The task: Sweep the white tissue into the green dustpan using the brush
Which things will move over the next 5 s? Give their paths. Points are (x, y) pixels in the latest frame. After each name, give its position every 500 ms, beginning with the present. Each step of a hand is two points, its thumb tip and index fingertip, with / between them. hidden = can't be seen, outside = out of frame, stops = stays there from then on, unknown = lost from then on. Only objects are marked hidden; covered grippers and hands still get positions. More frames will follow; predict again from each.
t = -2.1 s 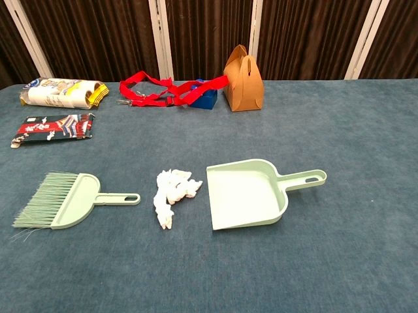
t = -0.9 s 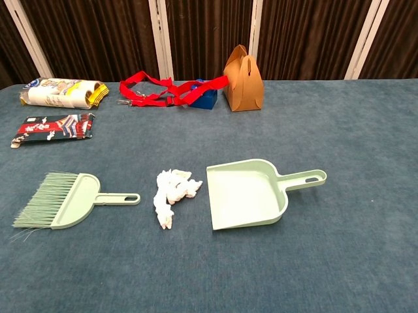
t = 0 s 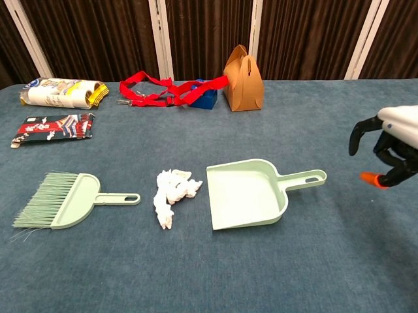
green dustpan: (253, 192) (253, 192) (253, 192) (253, 193) (256, 192) (265, 188) (282, 183) (287, 188) (289, 188) (292, 186) (295, 185)
left robot hand: outside outside outside outside outside outside outside outside (40, 182)/(56, 158) (74, 192)/(88, 170) (98, 202)/(108, 184)
right robot hand: (361, 175)/(352, 154) (346, 182)/(337, 161) (327, 185)/(318, 161) (310, 186)/(301, 162) (311, 185)/(304, 162) (314, 181)/(310, 163) (333, 176)/(328, 160) (338, 179)/(333, 163) (338, 181)/(334, 164) (341, 179)/(337, 163) (344, 178)/(340, 161)

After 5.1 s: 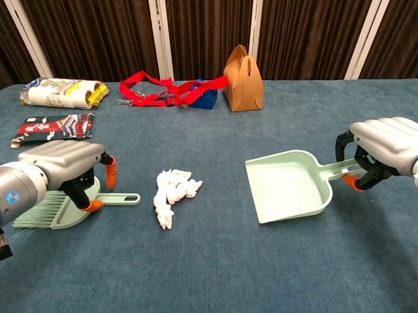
green dustpan: (296, 185) (297, 185) (297, 184) (300, 183) (296, 187) (295, 185) (295, 185) (288, 189) (281, 187) (287, 182) (292, 181)
green hand brush: (68, 201) (73, 198) (101, 186) (140, 180) (179, 178) (237, 158) (221, 142) (186, 148) (207, 164) (251, 164) (260, 141)
crumpled white tissue: (174, 194) (174, 194) (174, 194) (174, 194) (176, 195) (226, 190) (242, 185) (240, 184) (239, 184) (252, 184) (266, 184)
left robot hand: (101, 203)/(111, 186) (108, 203)/(114, 188) (129, 183)/(133, 168) (163, 170)/(165, 154) (203, 164)/(202, 147) (258, 143)/(255, 125) (236, 128)/(235, 109) (198, 139)/(200, 119) (224, 155)/(225, 136) (272, 152)/(271, 132) (277, 127)/(276, 106)
right robot hand: (344, 177)/(340, 161) (345, 177)/(341, 161) (347, 175)/(342, 159) (351, 172)/(345, 156) (346, 176)/(341, 159) (346, 173)/(340, 157) (346, 173)/(341, 157) (339, 177)/(334, 161) (333, 176)/(328, 160) (338, 172)/(333, 155) (343, 170)/(338, 153)

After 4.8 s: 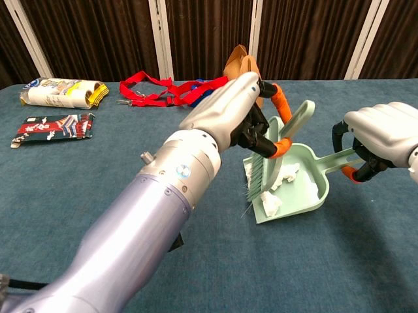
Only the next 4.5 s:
green dustpan: (291, 180) (293, 182) (295, 190) stops
green hand brush: (270, 156) (246, 119) (203, 99) (169, 85) (115, 98) (97, 134) (80, 151) (114, 202) stops
left robot hand: (290, 142)/(288, 122) (257, 104)/(257, 83) (212, 83)/(210, 61) (174, 72)/(178, 53) (111, 93)/(125, 71) (71, 120)/(106, 78) (62, 97)/(96, 38) (16, 65)/(39, 0) outside outside
right robot hand: (343, 169)/(338, 152) (344, 171)/(340, 154) (348, 179)/(329, 139) (358, 168)/(332, 125) (370, 163)/(343, 119) (372, 160)/(346, 116) (381, 152)/(355, 108) (391, 148)/(364, 102) (399, 154)/(370, 107) outside

